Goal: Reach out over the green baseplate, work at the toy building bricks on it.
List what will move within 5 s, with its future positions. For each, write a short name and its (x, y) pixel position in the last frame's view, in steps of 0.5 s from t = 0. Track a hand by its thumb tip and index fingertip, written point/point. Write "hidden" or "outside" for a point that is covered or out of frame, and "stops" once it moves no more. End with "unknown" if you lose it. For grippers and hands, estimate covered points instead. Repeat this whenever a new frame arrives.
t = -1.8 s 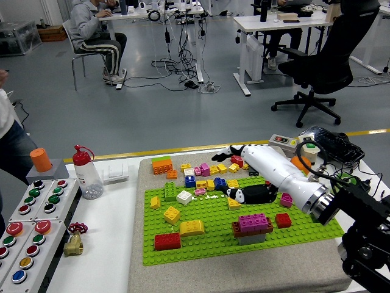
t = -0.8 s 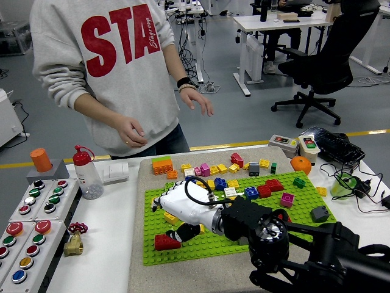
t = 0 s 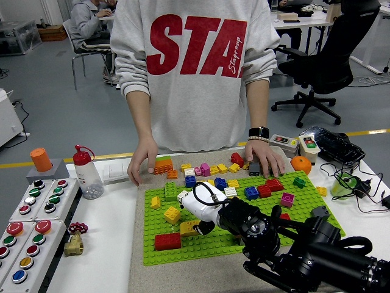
yellow curved brick: (192, 228) (192, 228) (192, 228) (192, 228) (192, 228) (192, 228) (192, 227) (187, 218) (168, 197) (195, 211) (206, 204)
white and black robot hand: (193, 227)/(182, 208) (200, 232)/(189, 212) (205, 237)/(195, 219) (204, 235)/(194, 215) (197, 237)/(190, 217) (200, 235)/(193, 214) (198, 233)/(191, 213) (191, 225)/(185, 204) (185, 214)/(180, 193) (183, 204)/(178, 184) (194, 197)/(189, 176)
human hand on the left: (151, 172)/(140, 184) (150, 179)/(144, 192) (140, 170)/(138, 182) (138, 170)/(141, 178) (173, 203)/(170, 220) (167, 208)/(167, 219) (185, 218)/(187, 232) (182, 212)/(184, 224) (161, 189)/(158, 201) (185, 201)/(188, 214) (195, 195)/(199, 208)

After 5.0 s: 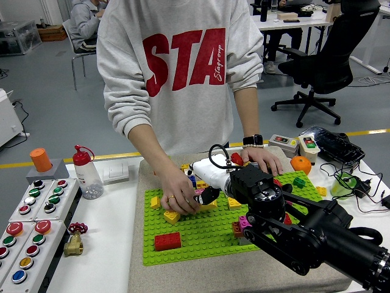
yellow curved brick: (206, 204) (217, 199) (237, 193) (273, 203) (302, 221) (298, 226) (295, 229) (292, 230) stops
green baseplate: (238, 217) (238, 217) (239, 215) (238, 215) (238, 215) (236, 217) (232, 219) (230, 221) stops
red square brick: (283, 220) hidden hidden (292, 195) (297, 180) (300, 179) hidden (289, 179) (290, 187) (290, 191) (289, 192)
white and black robot hand: (194, 197)/(189, 176) (209, 193)/(204, 172) (221, 185)/(217, 162) (234, 181)/(230, 157) (263, 182)/(258, 159) (288, 190)/(283, 169) (295, 202)/(288, 182) (295, 220)/(286, 202) (299, 232)/(287, 214) (298, 236)/(287, 219) (295, 237)/(285, 222)
human hand on the left: (195, 195)/(199, 208) (208, 190)/(210, 203) (229, 184)/(229, 196) (262, 193)/(266, 206) (288, 200)/(292, 216) (230, 190)/(225, 203) (151, 189)/(138, 206) (147, 193)/(135, 209) (137, 176)/(132, 189) (136, 164)/(130, 175) (138, 154)/(130, 163)
human hand on the right: (246, 161)/(266, 177) (265, 176)/(294, 191) (272, 202)/(291, 208) (282, 193)/(299, 194) (287, 177)/(304, 180) (290, 175)/(307, 180) (291, 178)/(306, 178) (282, 177)/(299, 179) (281, 185)/(298, 188) (267, 174)/(287, 177) (249, 158)/(272, 161)

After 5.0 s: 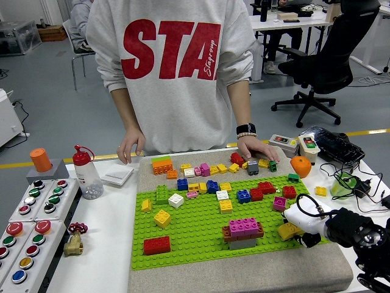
yellow curved brick: (291, 230) (289, 229) (283, 222) (273, 210) (252, 203) (247, 211) (244, 217) stops
white and black robot hand: (295, 237)/(285, 222) (291, 235)/(282, 220) (285, 229)/(278, 213) (274, 219)/(268, 202) (254, 212)/(249, 194) (250, 220)/(243, 202) (247, 225)/(240, 208) stops
human hand on the left: (138, 154)/(130, 163) (137, 143)/(130, 149) (149, 134)/(146, 138) (153, 138)/(151, 143) (154, 140)/(153, 145) (154, 140)/(153, 144) (153, 139)/(152, 143) (152, 139)/(149, 144) (152, 139)/(148, 144) (153, 140)/(149, 144) (154, 141)/(151, 145)
human hand on the right: (249, 158)/(272, 161) (258, 164)/(275, 166) (259, 167)/(277, 170) (255, 169)/(273, 173) (257, 168)/(272, 171) (257, 168)/(273, 172) stops

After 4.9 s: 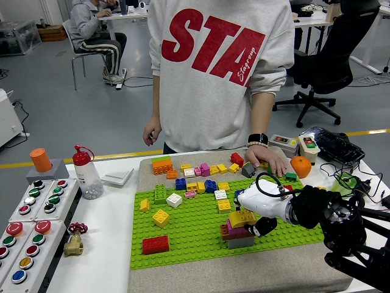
white and black robot hand: (245, 226)/(238, 209) (245, 226)/(238, 209) (245, 227)/(238, 210) (244, 230)/(237, 211) (243, 231)/(235, 212) (239, 234)/(231, 216) (234, 234)/(227, 218) (222, 236)/(217, 217) (204, 228)/(200, 206) (190, 208)/(187, 184) (186, 193)/(184, 169)

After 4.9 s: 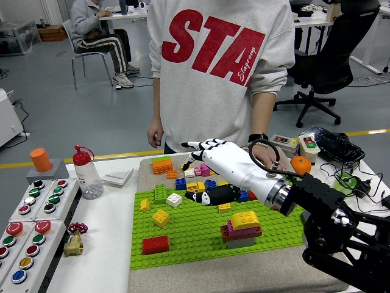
white and black robot hand: (185, 194)/(183, 170) (187, 189)/(186, 166) (187, 187)/(185, 162) (188, 186)/(183, 157) (188, 184)/(182, 151) (202, 189)/(196, 148) (233, 204)/(224, 176) (248, 219)/(242, 209) (247, 233)/(240, 224) (244, 235)/(237, 227) (243, 234)/(236, 228)
human hand on the left: (159, 145)/(157, 148) (147, 148)/(144, 153) (147, 154)/(136, 159) (149, 157)/(133, 164) (148, 157)/(132, 165) (150, 157)/(132, 165) stops

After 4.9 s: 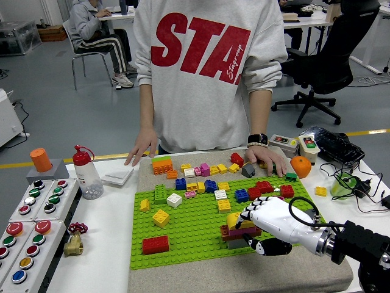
white and black robot hand: (243, 234)/(236, 228) (241, 234)/(235, 227) (241, 234)/(236, 230) (242, 235)/(237, 231) (243, 234)/(238, 230) (242, 225)/(237, 221) (241, 207)/(235, 203) (240, 188)/(233, 176) (242, 178)/(240, 159) (268, 158)/(257, 145) (290, 143)/(270, 133)
human hand on the left: (152, 157)/(133, 165) (152, 157)/(133, 165) (135, 129)/(126, 138) (136, 79)/(121, 64) (118, 43)/(104, 16) (65, 51)/(48, 43) (31, 84)/(2, 87) (19, 181)/(11, 182) outside outside outside
human hand on the right: (253, 162)/(269, 175) (254, 164)/(269, 175) (253, 164)/(269, 175) (248, 151)/(268, 154) (206, 129)/(224, 130) (117, 113)/(120, 123) (130, 141)/(135, 144) outside outside outside outside

